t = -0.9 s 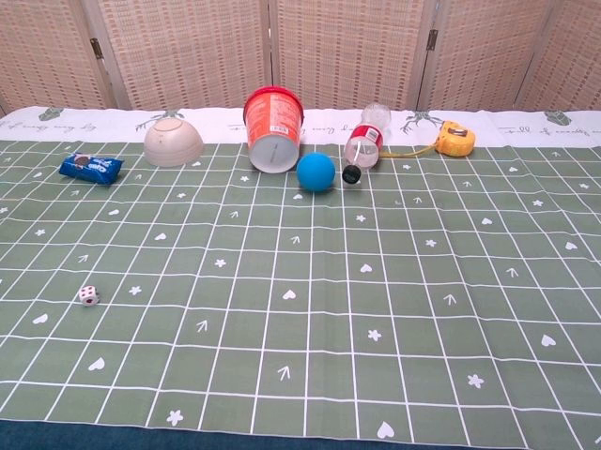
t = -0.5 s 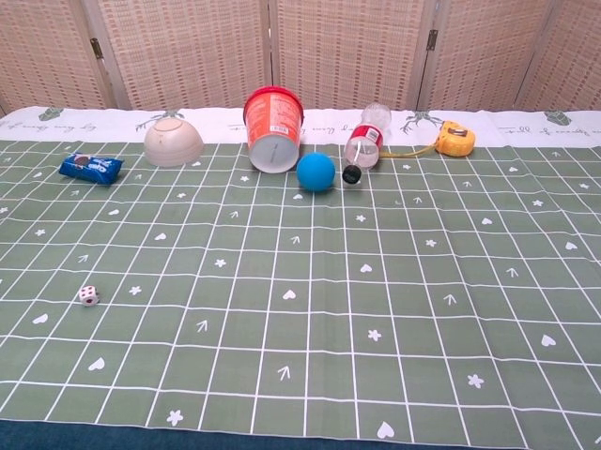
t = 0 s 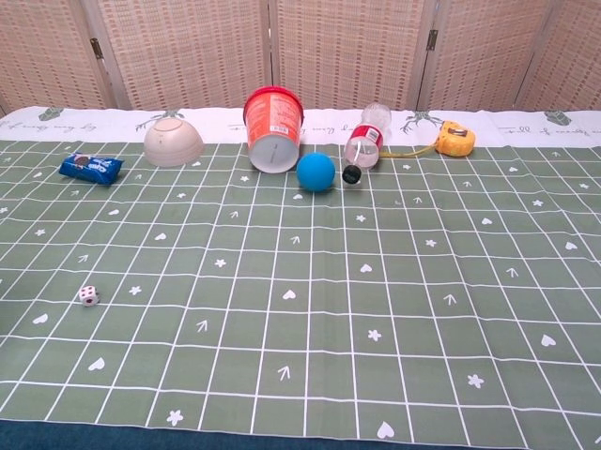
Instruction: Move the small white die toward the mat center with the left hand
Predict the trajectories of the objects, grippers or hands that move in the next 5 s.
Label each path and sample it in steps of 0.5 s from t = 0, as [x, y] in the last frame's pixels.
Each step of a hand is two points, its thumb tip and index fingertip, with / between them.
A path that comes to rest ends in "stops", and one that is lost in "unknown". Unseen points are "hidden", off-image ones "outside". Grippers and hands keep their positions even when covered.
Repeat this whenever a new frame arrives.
small white die: [89, 296] [89, 296] [89, 296] [90, 296] [91, 294] [92, 290] [100, 266] [153, 221] [259, 245] [263, 247] [265, 247]
left robot hand: outside [63, 286]/[103, 234] [90, 305]/[121, 266] [78, 305]/[100, 278] [84, 302]/[100, 283] [86, 299]/[100, 281] [95, 274]/[108, 256] [122, 210]/[131, 172] [116, 150]/[123, 41] outside outside

